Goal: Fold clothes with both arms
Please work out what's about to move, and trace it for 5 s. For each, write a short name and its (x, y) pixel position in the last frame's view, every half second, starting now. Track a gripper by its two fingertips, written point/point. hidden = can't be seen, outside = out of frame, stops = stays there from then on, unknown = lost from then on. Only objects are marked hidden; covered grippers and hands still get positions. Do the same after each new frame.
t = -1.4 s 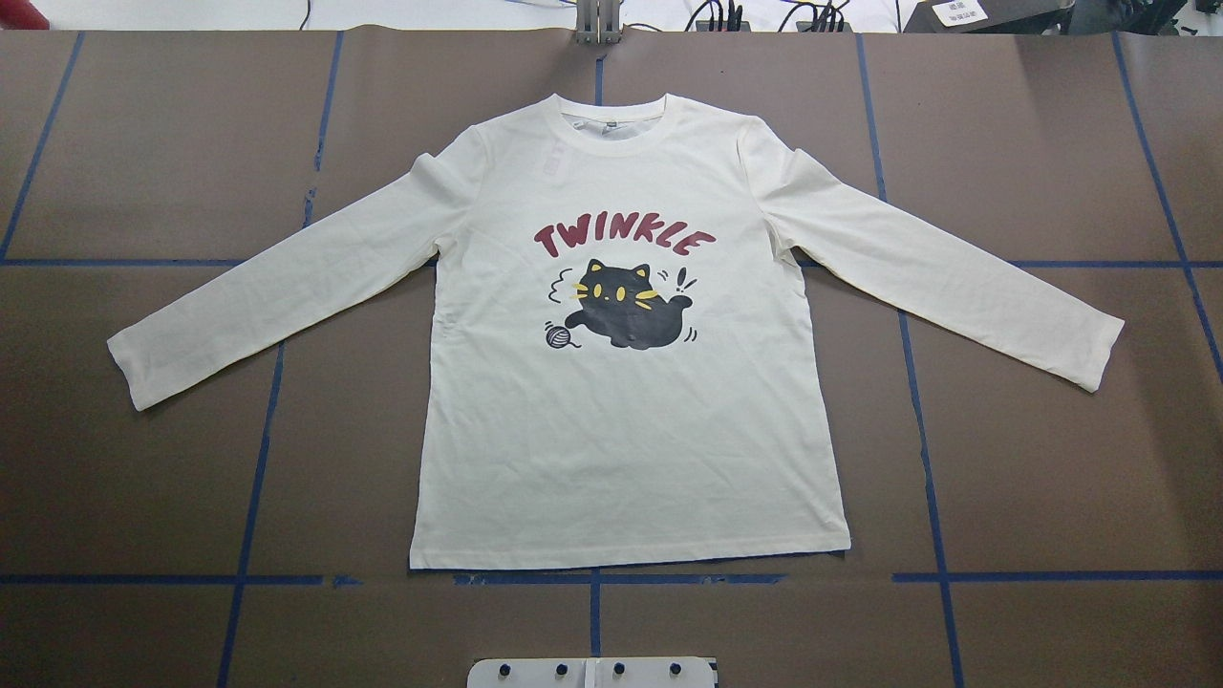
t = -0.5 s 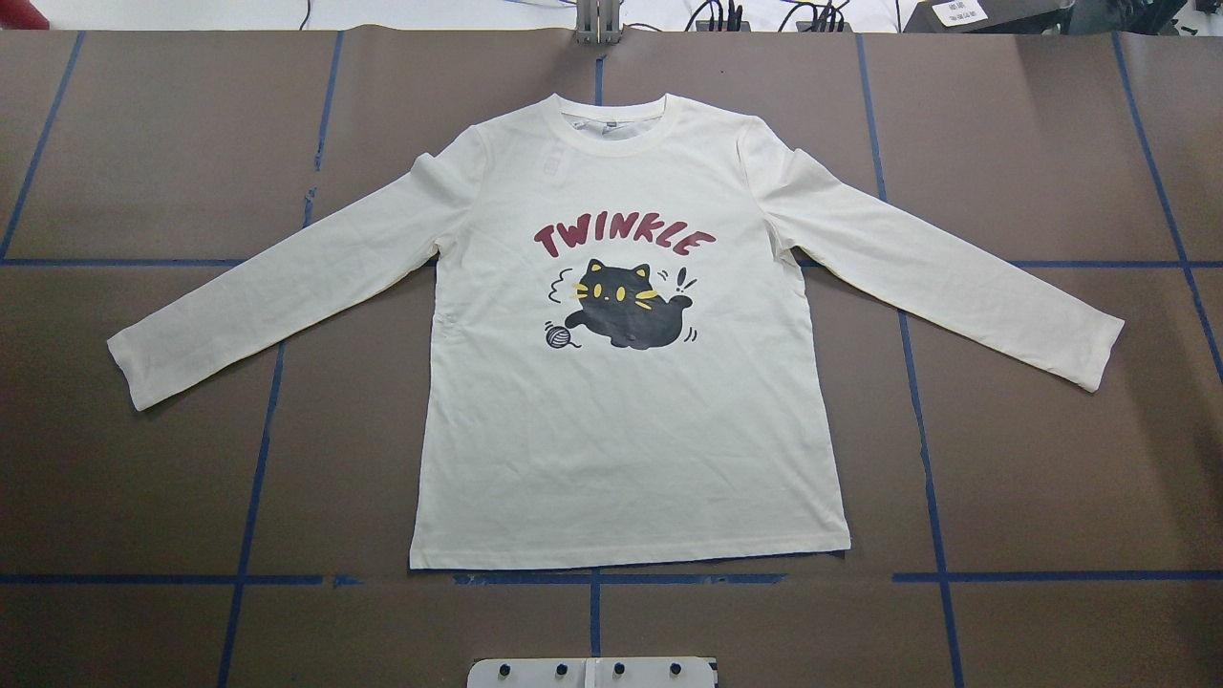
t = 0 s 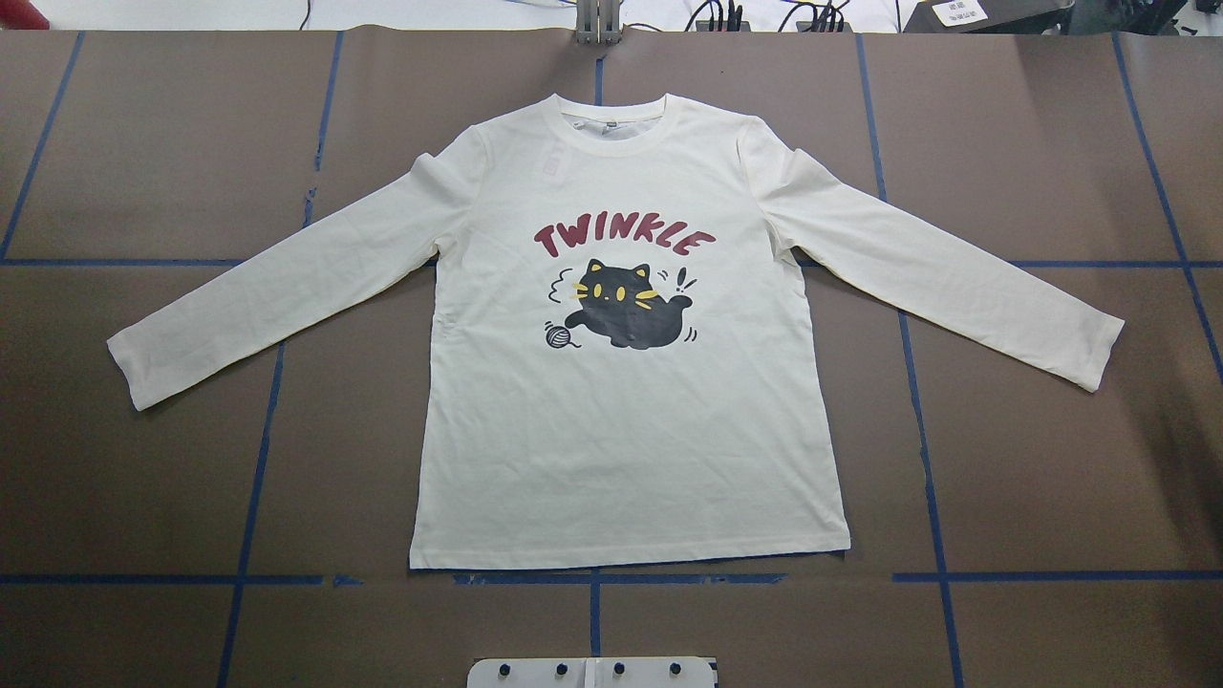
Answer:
white long-sleeve shirt: (619, 333) (619, 333) (619, 333) (619, 333) (619, 333) (619, 333) (613, 333) (598, 331) (585, 334) stops
robot's right gripper: outside (1090, 325)/(1156, 326) (1073, 344)/(1139, 346) (1077, 350)/(1142, 352) (1087, 353)/(1119, 354) (1090, 345)/(1091, 345) (1018, 292)/(1019, 292) (844, 165)/(846, 166) (603, 97)/(605, 98) (470, 169)/(471, 169) (419, 194)/(436, 194)

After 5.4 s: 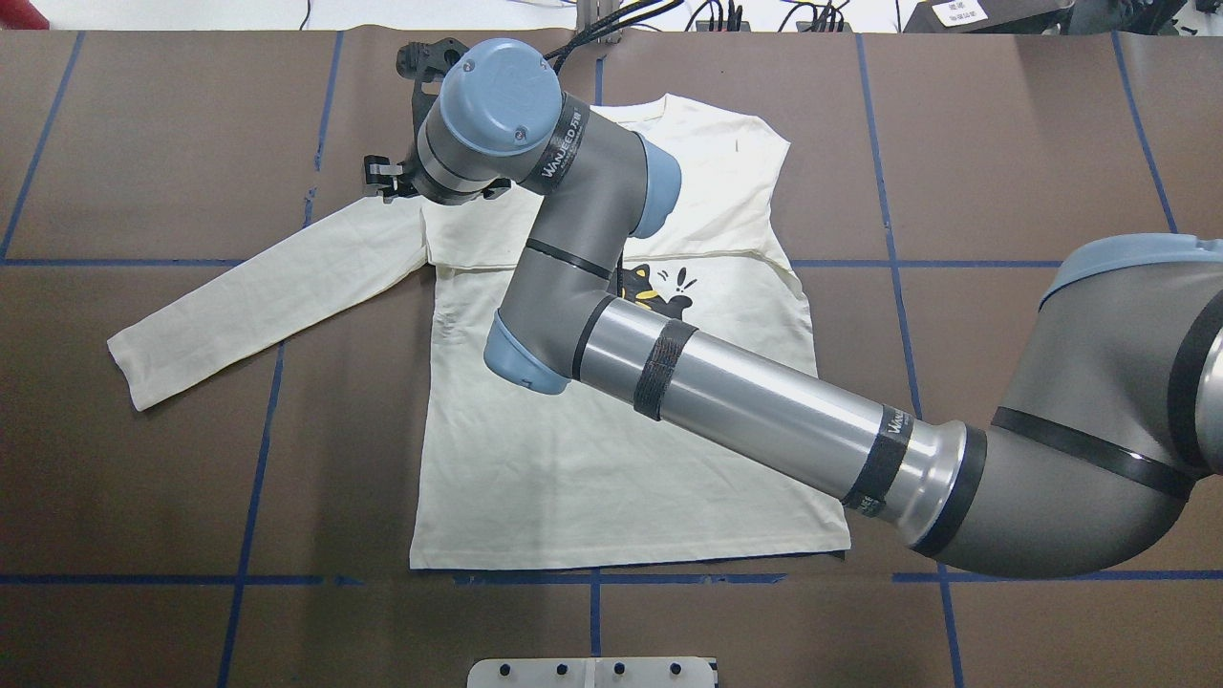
robot's left gripper: outside outside (1, 323)/(73, 305) (76, 373)/(146, 350) (87, 369)/(156, 347) (101, 363)/(164, 344) (111, 361)/(161, 347) (124, 359)/(150, 352) (135, 356)/(148, 352) (172, 351)/(173, 351) (266, 240)/(267, 240)
robot's right gripper: (394, 196)/(456, 197) (511, 187)/(584, 191) (713, 172)/(786, 165) (877, 174)/(947, 162) (915, 195)/(984, 183) (918, 194)/(987, 182) (919, 190)/(988, 178) (918, 188)/(987, 177) (917, 187)/(987, 176) (935, 196)/(1004, 185) (1009, 238)/(1081, 229)

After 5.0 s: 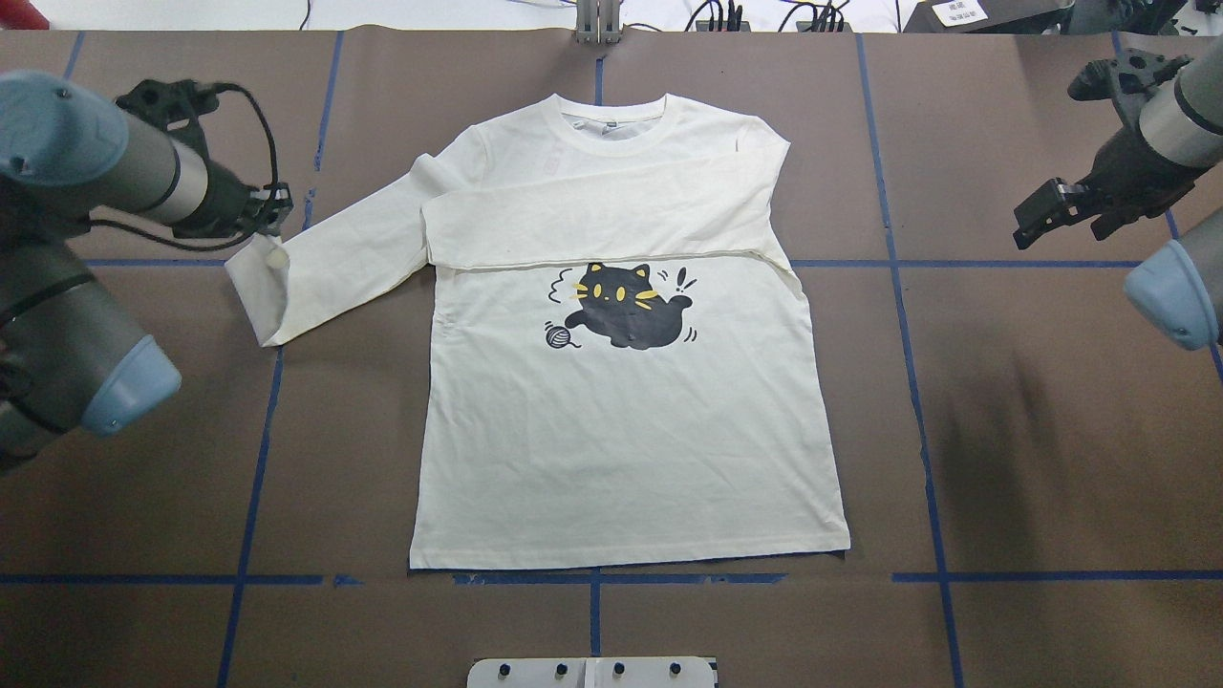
white long-sleeve shirt: (596, 333) (607, 331) (619, 337) stops
robot's left gripper: (273, 228)/(275, 228) (400, 88)/(402, 87) (594, 40)/(595, 39) (681, 129)/(682, 129) (734, 165)/(735, 164) (754, 191)/(790, 169) (694, 223)/(759, 188) (549, 280)/(620, 261) (432, 321)/(507, 307) (419, 330)/(496, 316) (422, 330)/(499, 317)
robot's right gripper: (1018, 242)/(1090, 233) (1078, 266)/(1153, 258) (1088, 267)/(1164, 260) (1088, 266)/(1164, 260) (1086, 265)/(1162, 259) (1083, 263)/(1159, 258) (1052, 262)/(1126, 261) (909, 321)/(978, 326) (796, 448)/(864, 459) (783, 508)/(853, 520) (799, 517)/(865, 528)

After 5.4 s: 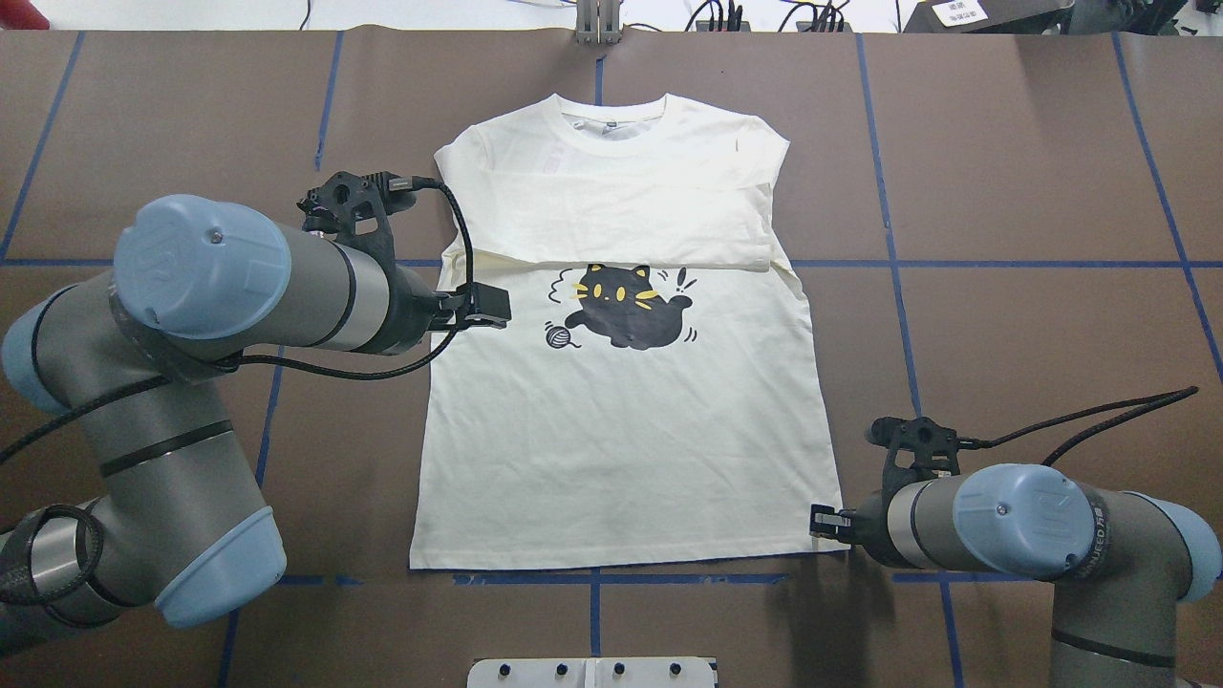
white long-sleeve shirt: (623, 338) (623, 338) (623, 338) (623, 338) (623, 338) (623, 338) (623, 338) (623, 338) (623, 338) (623, 338) (619, 378)
robot's left gripper: (423, 331)/(500, 317) (422, 331)/(499, 317) (399, 395)/(473, 375) (405, 511)/(476, 484) (387, 536)/(456, 511) (395, 542)/(450, 523) (408, 541)/(442, 529) (418, 542)/(436, 536) (419, 550)/(438, 544) (428, 549)/(432, 548) (422, 553)/(424, 552)
robot's right gripper: (815, 527)/(853, 534) (831, 536)/(833, 536) (836, 529)/(838, 529) (834, 521)/(836, 522) (830, 519)/(832, 520) (829, 515)/(831, 515) stops

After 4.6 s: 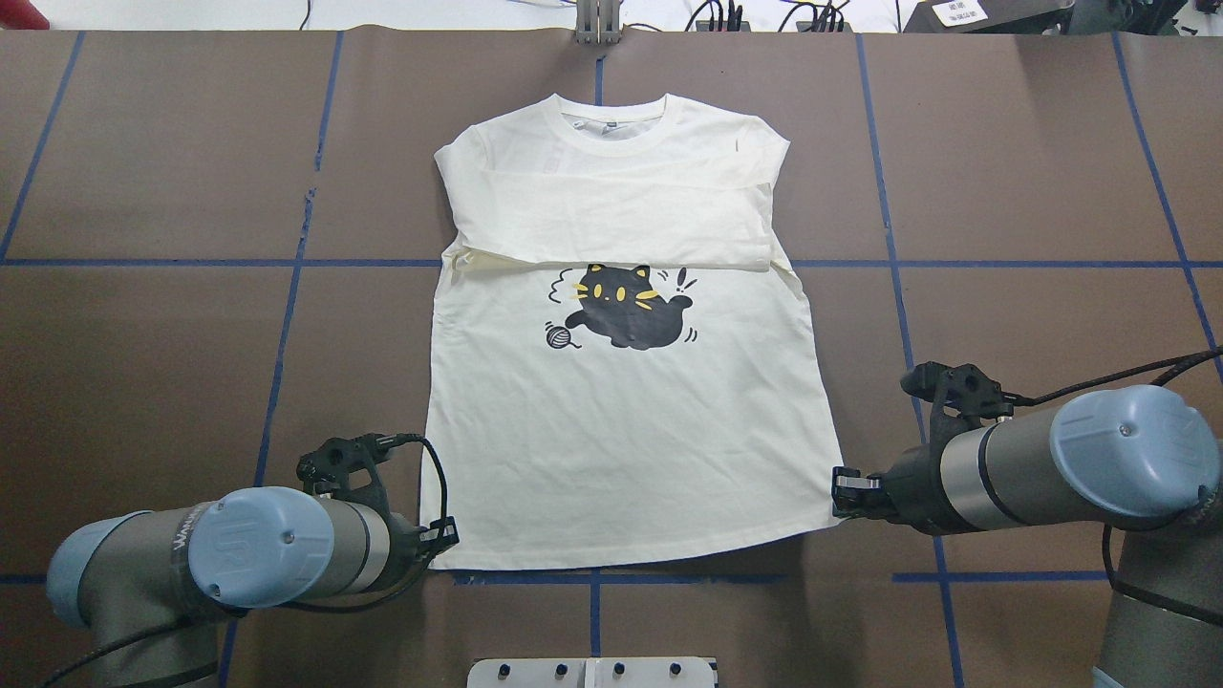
white long-sleeve shirt: (623, 338) (617, 392) (611, 439) (606, 414) (601, 389) (596, 366) (594, 355) (591, 337) (592, 330) stops
robot's left gripper: (429, 549)/(430, 548) (417, 558)/(419, 558) (382, 657)/(384, 656) outside (355, 585)/(357, 585) (337, 457)/(339, 457) (343, 366)/(346, 366) (358, 283)/(360, 282) (376, 255)/(378, 255) (371, 244)/(373, 244) (399, 229)/(401, 229)
robot's right gripper: (836, 507)/(838, 507) (840, 520)/(842, 521) (857, 622)/(859, 623) (850, 648)/(852, 648) (835, 533)/(837, 533) (820, 409)/(822, 409) (820, 307)/(821, 307) (782, 235)/(784, 236) (765, 197)/(767, 198) stops

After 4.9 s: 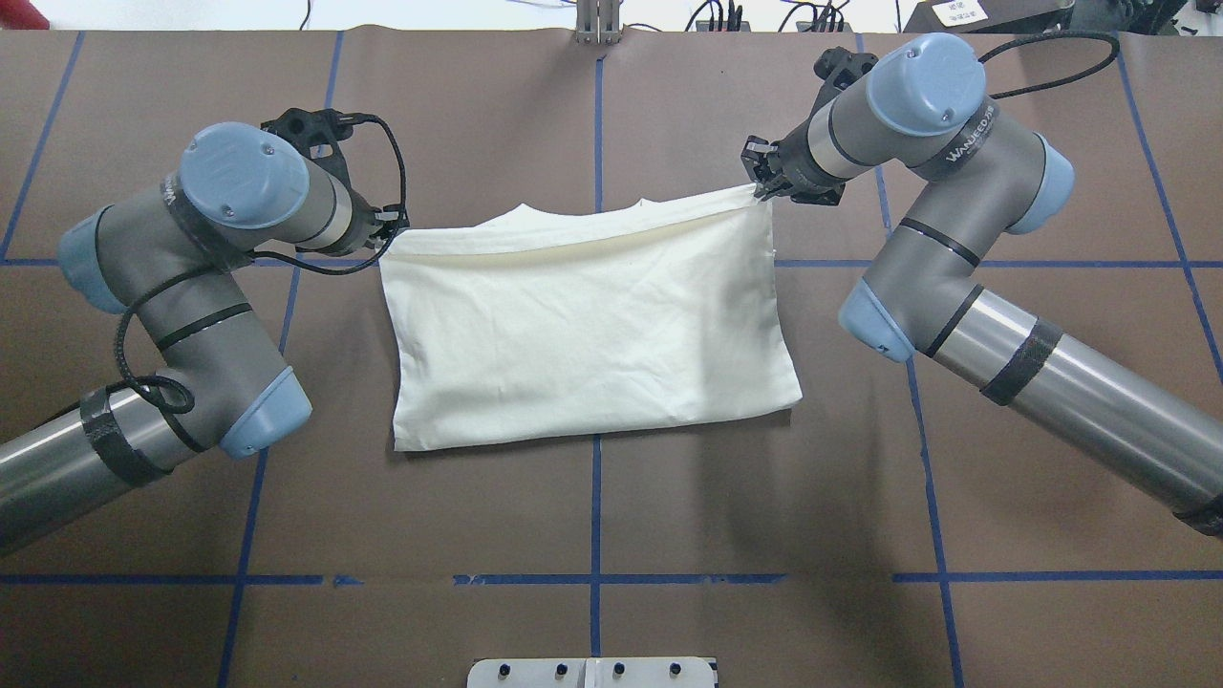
white long-sleeve shirt: (590, 325) (591, 325) (592, 325) (592, 325) (592, 325) (591, 325) (622, 359) (679, 421) (698, 445) stops
robot's left gripper: (395, 231)/(396, 231) (394, 222)/(401, 220) (332, 193)/(401, 180) (311, 190)/(387, 176) (310, 190)/(386, 176) (311, 191)/(387, 177) (313, 190)/(389, 176) (325, 201)/(401, 186) (359, 276)/(432, 252) (437, 441)/(500, 404) (459, 475)/(511, 444)
robot's right gripper: (758, 193)/(759, 194) (748, 198)/(765, 206) (728, 227)/(787, 251) (744, 340)/(808, 357) (756, 378)/(817, 393) (774, 389)/(797, 394) (812, 449)/(813, 449) (865, 584)/(866, 584) (845, 578)/(885, 578) (815, 466)/(886, 475) (814, 444)/(885, 455)

